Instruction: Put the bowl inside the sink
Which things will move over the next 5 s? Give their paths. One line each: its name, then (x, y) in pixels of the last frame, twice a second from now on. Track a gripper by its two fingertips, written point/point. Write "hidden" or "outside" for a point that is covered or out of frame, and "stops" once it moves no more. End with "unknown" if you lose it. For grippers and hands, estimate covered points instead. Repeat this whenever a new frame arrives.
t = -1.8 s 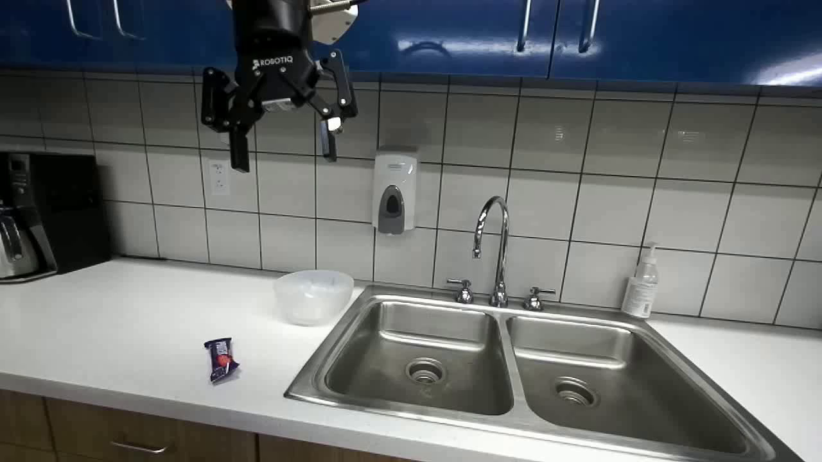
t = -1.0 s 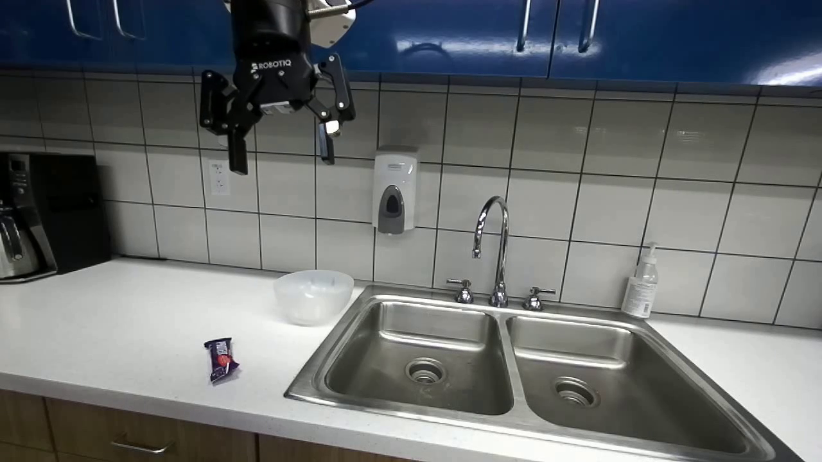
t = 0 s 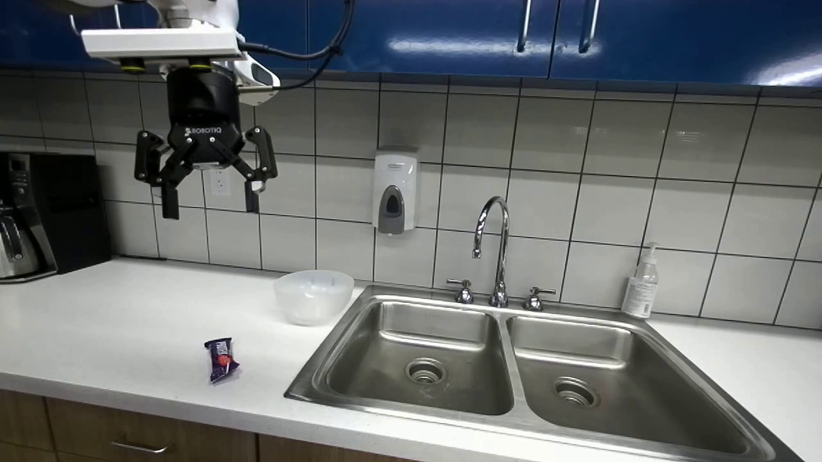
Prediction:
gripper: (252, 214)/(176, 219) (228, 237)/(161, 240) (228, 259)/(170, 261) (230, 256)/(178, 258) (233, 255)/(186, 258) (249, 260)/(207, 263) (268, 267)/(229, 271) (279, 267)/(241, 271) (288, 273)/(252, 277) (290, 284)/(254, 288) (289, 297)/(253, 301)

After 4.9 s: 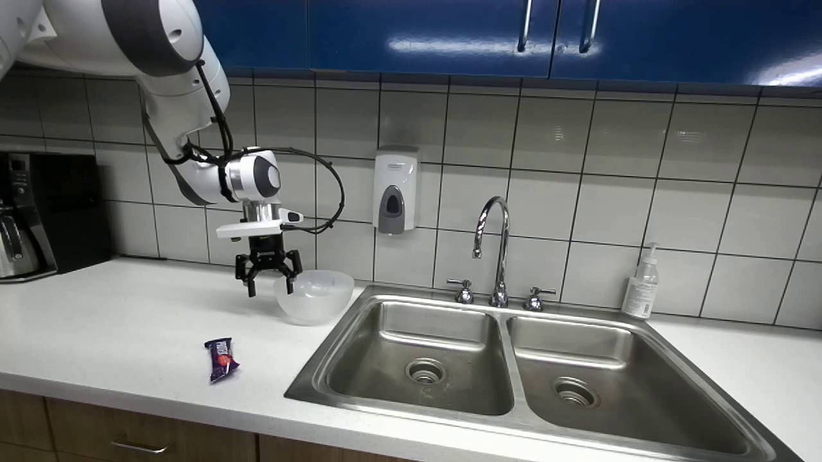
translucent plastic bowl: (313, 296) (313, 296) (313, 296) (313, 296) (313, 296) (313, 298) (313, 300) (317, 300) (319, 298) (336, 303) (367, 307)
gripper: (289, 294)/(254, 297) (288, 303)/(253, 306) (288, 303)/(252, 306) (289, 301)/(253, 304) (286, 302)/(258, 305) (278, 304)/(271, 305) (279, 300)/(276, 300) (282, 299)/(280, 299) (281, 297)/(279, 298) (295, 301)/(292, 301) (326, 306)/(323, 306)

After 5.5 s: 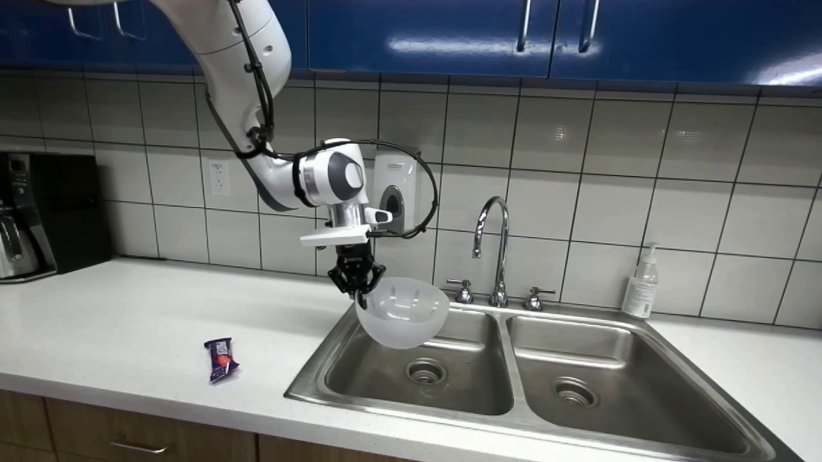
translucent plastic bowl: (402, 312) (433, 325) (440, 344) (444, 362) (440, 369) stops
gripper: (363, 311)/(360, 311) (393, 325)/(390, 325) (408, 348)/(405, 348) (405, 363)/(402, 363) (400, 370)/(397, 371) (411, 361)/(391, 363) (420, 348)/(385, 351) (424, 324)/(389, 325) (423, 326)/(386, 325) (396, 335)/(354, 331) (354, 347)/(307, 341)

